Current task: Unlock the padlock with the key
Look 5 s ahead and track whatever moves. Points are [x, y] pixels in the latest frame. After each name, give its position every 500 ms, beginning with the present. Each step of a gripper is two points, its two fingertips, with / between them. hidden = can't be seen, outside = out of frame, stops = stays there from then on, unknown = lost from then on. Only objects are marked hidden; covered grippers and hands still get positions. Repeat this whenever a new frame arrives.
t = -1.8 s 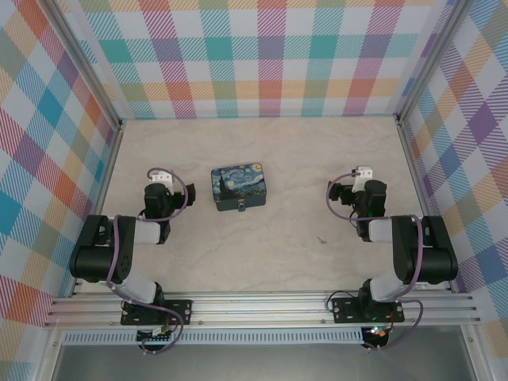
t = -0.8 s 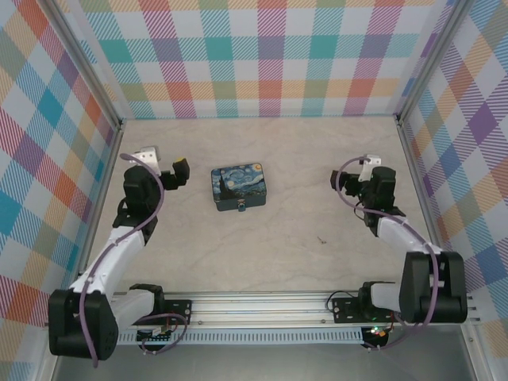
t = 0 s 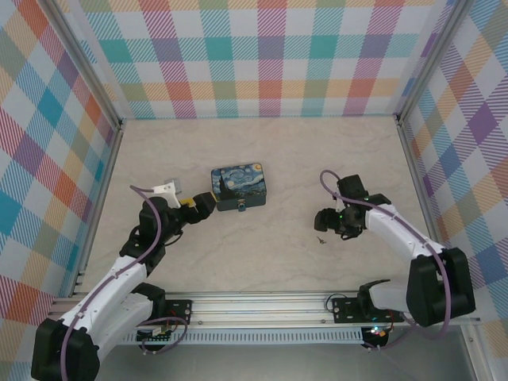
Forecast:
small silver key: [321, 240] [321, 240] [321, 240] [321, 240] [320, 240] hidden [299, 205] [294, 197] [283, 190] [272, 189] [267, 190]
robot's left gripper: [193, 200]/[213, 194] [194, 200]/[214, 195] [195, 201]/[214, 195] [195, 202]/[215, 196] [194, 200]/[214, 195] [194, 194]/[214, 189] [200, 189]/[218, 184] [233, 185]/[246, 181] [255, 193]/[262, 182] [262, 197]/[264, 182] [265, 197]/[265, 185]
robot's right gripper: [318, 227]/[338, 230] [317, 237]/[331, 239] [318, 241]/[328, 242] [323, 241]/[327, 242] [319, 239]/[320, 239] [318, 238]/[319, 238] [306, 215]/[307, 215] [294, 192]/[295, 192] [286, 192]/[287, 192] [270, 187]/[270, 187] [264, 187]/[264, 187]

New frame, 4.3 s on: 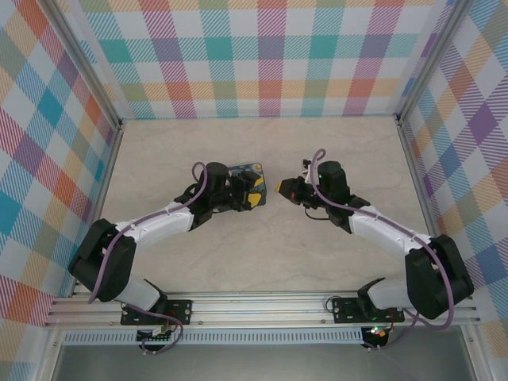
small silver key: [275, 188] [269, 189] [264, 191] [265, 191] [265, 192] [266, 192] hidden [256, 164] [256, 164] [256, 164] hidden
robot's left gripper: [260, 195]/[263, 181] [265, 199]/[266, 185] [265, 195]/[265, 186] [266, 195]/[266, 189] [266, 193]/[266, 192] [260, 190]/[260, 190] [244, 165]/[245, 164] [252, 157]/[252, 157] [252, 157]/[253, 157] [252, 157]/[253, 157] [245, 161]/[252, 159]
robot's right gripper: [276, 188]/[277, 188] [264, 187]/[265, 187] [265, 188]/[265, 188] [265, 188]/[265, 189] [266, 189]/[267, 189] [269, 192]/[271, 194] [265, 183]/[270, 185] [253, 178]/[255, 177] stops

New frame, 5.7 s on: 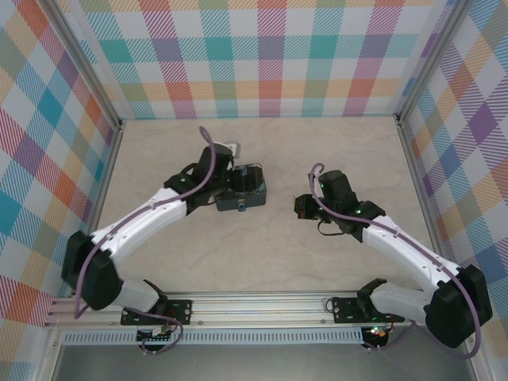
Starry Night tin box: [239, 187] [242, 188] [246, 190] [249, 192] stops
small silver key: hidden hidden hidden hidden hidden [243, 221] [245, 221] [246, 218] [248, 215] [247, 213] [246, 211]
robot's left gripper: [233, 174]/[258, 175] [252, 181]/[277, 183] [259, 187]/[283, 190] [260, 198]/[285, 202] [234, 190]/[258, 196] [219, 210]/[241, 222] [224, 211]/[243, 223] [228, 212]/[245, 222] [234, 207]/[248, 217] [233, 208]/[246, 217] [237, 205]/[247, 212]
robot's right gripper: [295, 204]/[296, 204] [320, 216]/[320, 216] [325, 218]/[325, 218] [322, 218]/[323, 218] [304, 210]/[305, 210] [279, 203]/[279, 203] [264, 195]/[264, 195] [260, 198]/[260, 198] stops

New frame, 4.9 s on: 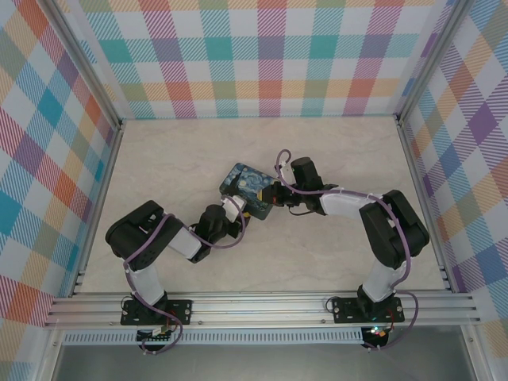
Starry Night tin box: [250, 191] [252, 190] [253, 190] [260, 190] [260, 190] [259, 188] [258, 187] [259, 187] [259, 186] stops
robot's left gripper: [236, 206]/[246, 213] [240, 205]/[247, 210] [242, 207]/[246, 209] [242, 207]/[247, 209] [240, 208]/[252, 213] [235, 201]/[248, 206] [237, 204]/[249, 210] [242, 205]/[253, 211] [246, 205]/[256, 210] [252, 205]/[260, 209] [253, 203]/[261, 206]
robot's right gripper: [259, 197]/[259, 197] [259, 197]/[259, 197] [263, 195]/[264, 195] [270, 203]/[270, 203] [271, 199]/[271, 199] [271, 190]/[271, 190] stops

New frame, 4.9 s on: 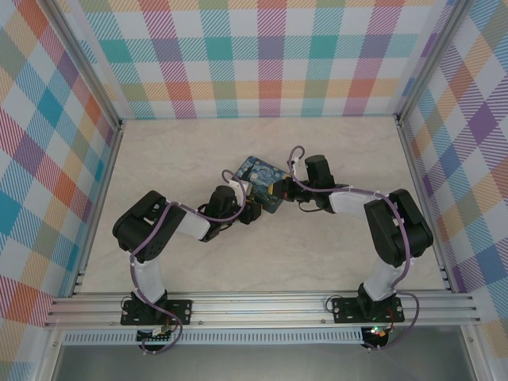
robot's left gripper: [253, 203]/[261, 206] [253, 203]/[260, 205] [254, 203]/[260, 204] [256, 203]/[261, 203] [259, 204]/[264, 203] [262, 206]/[267, 205] stops
robot's right gripper: [270, 191]/[270, 191] [270, 191]/[270, 191] [273, 193]/[273, 193] [281, 209]/[281, 209] [277, 220]/[277, 220] [274, 221]/[275, 221] [274, 217]/[275, 217] stops

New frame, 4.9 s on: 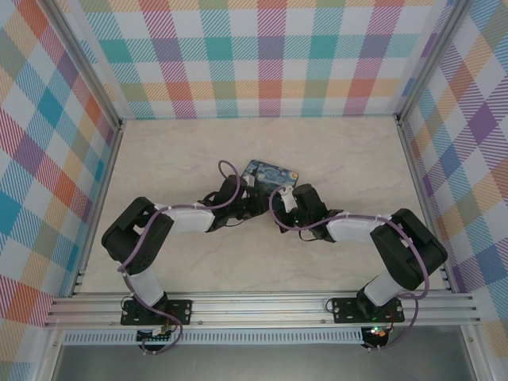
robot's left gripper: [266, 206]/[270, 205] [266, 207]/[270, 204] [266, 207]/[270, 205] [266, 205]/[270, 203] [266, 203]/[270, 201] [267, 202]/[271, 200] [267, 202]/[274, 198] [257, 210]/[268, 203] [250, 215]/[260, 207] [257, 211]/[264, 204] [262, 218]/[268, 210]
robot's right gripper: [273, 214]/[274, 214] [274, 215]/[274, 214] [274, 214]/[274, 214] [274, 211]/[274, 211] [274, 207]/[274, 207] [274, 205]/[274, 205] [273, 204]/[274, 204] [275, 216]/[276, 215] stops

